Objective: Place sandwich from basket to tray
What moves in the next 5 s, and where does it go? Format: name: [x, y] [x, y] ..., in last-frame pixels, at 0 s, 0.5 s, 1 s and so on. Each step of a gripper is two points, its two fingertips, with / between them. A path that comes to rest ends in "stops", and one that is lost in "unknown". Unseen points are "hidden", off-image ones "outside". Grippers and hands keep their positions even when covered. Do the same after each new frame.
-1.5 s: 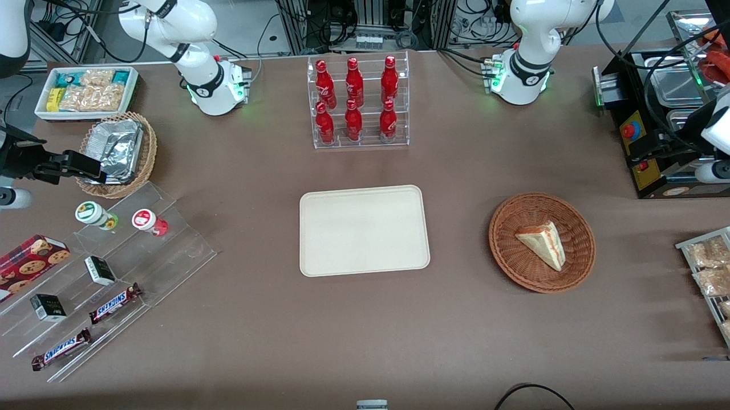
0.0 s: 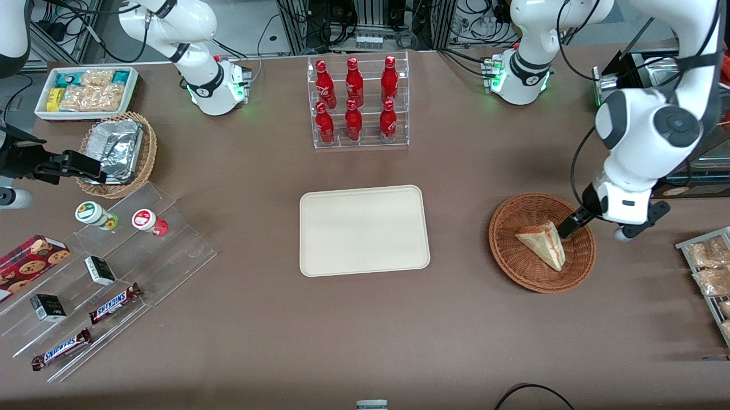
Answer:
triangular sandwich: [544, 244] [544, 244] [544, 244] [544, 244] [542, 247] [529, 238] [484, 229] [421, 225] [370, 225] [365, 227] [362, 228]
gripper: [562, 235]/[587, 217] [548, 242]/[571, 223] [539, 239]/[563, 221] [535, 240]/[557, 223] [539, 240]/[547, 233] [534, 228]/[539, 225] [477, 203]/[482, 201] [401, 192]/[407, 191] [367, 205]/[372, 204] [361, 211]/[366, 211] [360, 215]/[364, 214]

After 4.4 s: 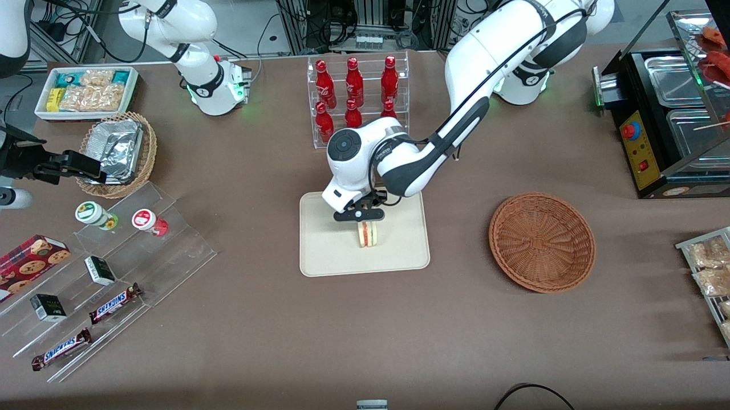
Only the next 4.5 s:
gripper: [364, 209]/[369, 209] [360, 215]/[364, 214] [354, 216]/[371, 215] [355, 216]/[388, 210] [419, 206]/[457, 193] [488, 190]/[531, 179] [543, 173]/[589, 167] [602, 160]/[649, 155] [615, 161]/[662, 156] [616, 164]/[664, 159]

